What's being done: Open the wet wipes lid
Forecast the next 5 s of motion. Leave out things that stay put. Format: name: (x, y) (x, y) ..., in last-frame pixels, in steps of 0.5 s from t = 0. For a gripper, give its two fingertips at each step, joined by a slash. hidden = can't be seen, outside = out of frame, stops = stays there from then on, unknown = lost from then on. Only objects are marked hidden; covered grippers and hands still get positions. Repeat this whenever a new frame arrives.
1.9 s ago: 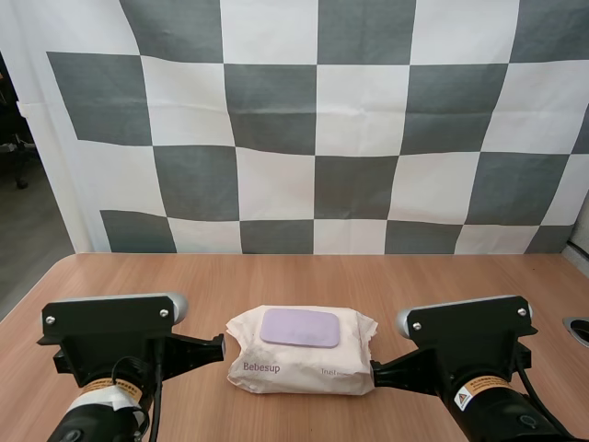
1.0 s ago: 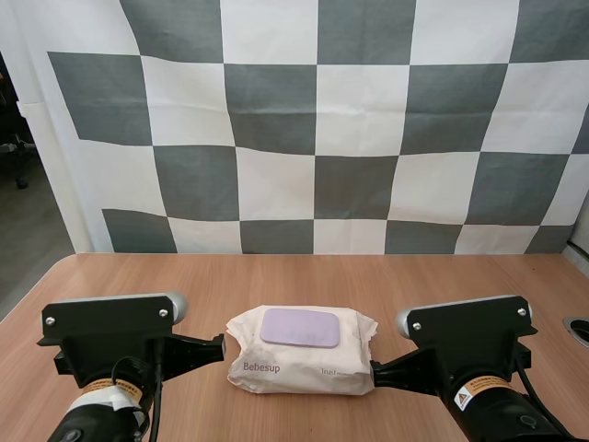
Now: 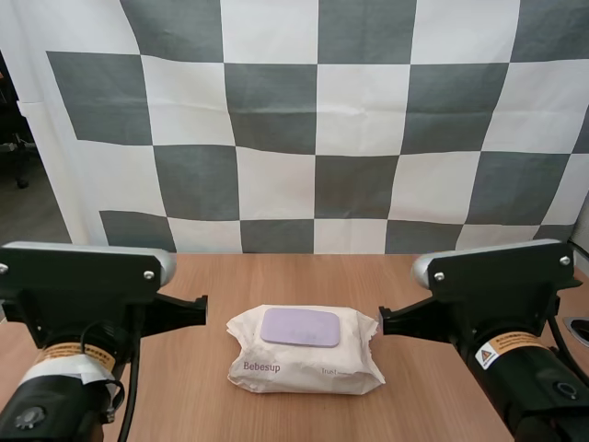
robot's left gripper: (139, 258)/(139, 258) (90, 210)/(90, 210) (73, 228)/(73, 228) (97, 217)/(97, 217) (138, 256)/(157, 263) (134, 319)/(181, 342) (161, 339)/(201, 368) (201, 340)/(237, 372) (218, 360)/(252, 392) (242, 353)/(269, 392) (248, 359)/(262, 378)
robot's right gripper: (436, 270)/(436, 270) (456, 232)/(456, 232) (459, 225)/(459, 225) (424, 242)/(424, 242) (416, 246)/(416, 246) (394, 258)/(441, 226) (387, 252)/(435, 222) (387, 256)/(434, 224) (387, 259)/(434, 227) (377, 259)/(425, 230) (376, 264)/(423, 235)

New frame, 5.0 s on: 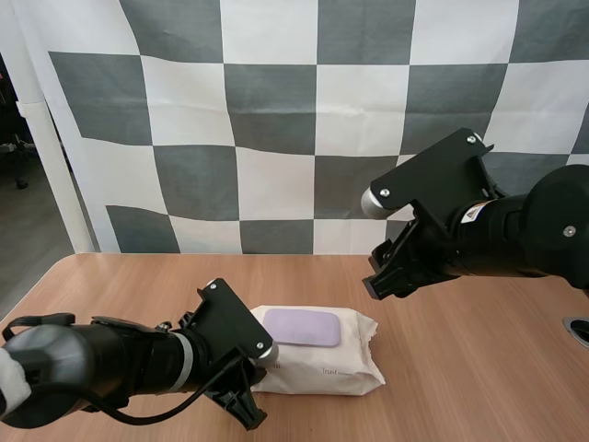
wet wipes pack: (306, 350) (302, 347) (305, 346) (306, 346) (308, 346) (311, 345) (315, 344) stops
purple wipes lid: (302, 327) (300, 322) (303, 321) (304, 321) (306, 320) (308, 319) (312, 318) stops
robot's left gripper: (248, 359)/(262, 378) (251, 354)/(252, 355) (255, 353)/(256, 354) (254, 345)/(255, 346) (259, 346)/(260, 347) (260, 357)/(261, 358) (267, 349)/(268, 350) (271, 353)/(271, 353) stops
robot's right gripper: (376, 264)/(423, 235) (352, 289)/(394, 253) (330, 310)/(357, 266) (319, 347)/(338, 298) (305, 344)/(319, 290) (320, 356)/(331, 302) (324, 354)/(337, 307) (308, 354)/(314, 302) (323, 348)/(324, 301) (321, 334)/(322, 312) (322, 320)/(322, 320)

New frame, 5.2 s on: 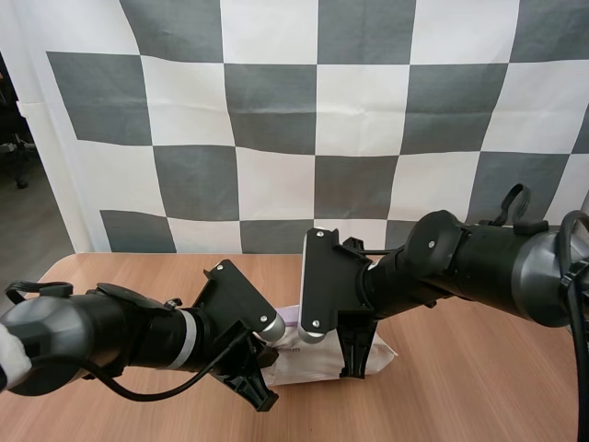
purple wipes lid: (311, 315) (307, 307) (304, 296) (306, 296) (311, 298) (316, 301) stops
robot's left gripper: (271, 359)/(272, 359) (271, 359)/(272, 360) (271, 359)/(272, 360) (271, 358)/(272, 359) (271, 358)/(272, 359) (271, 358)/(271, 359) (264, 353)/(267, 357) (249, 325)/(275, 364) (258, 240)/(293, 284) (243, 212)/(253, 220) (162, 176)/(162, 176)
robot's right gripper: (322, 318)/(322, 318) (318, 293)/(318, 293) (311, 281)/(311, 280) (312, 302)/(312, 302) (312, 298)/(312, 298) (310, 300)/(310, 300) (324, 242)/(324, 242) (358, 254)/(358, 254) (397, 195)/(397, 195) (456, 170)/(456, 170) (475, 183)/(475, 183)

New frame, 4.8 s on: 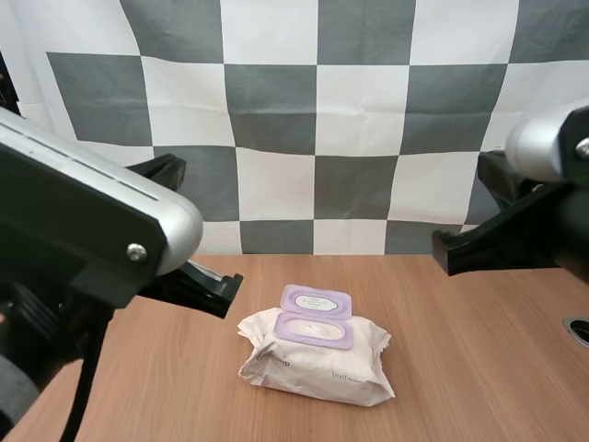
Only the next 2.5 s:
robot's left gripper: (176, 171)/(176, 171) (149, 244)/(149, 244) (159, 286)/(159, 286) (167, 317)/(167, 317) stops
robot's right gripper: (491, 163)/(491, 163) (430, 242)/(430, 242) (425, 295)/(425, 295) (427, 326)/(427, 326) stops

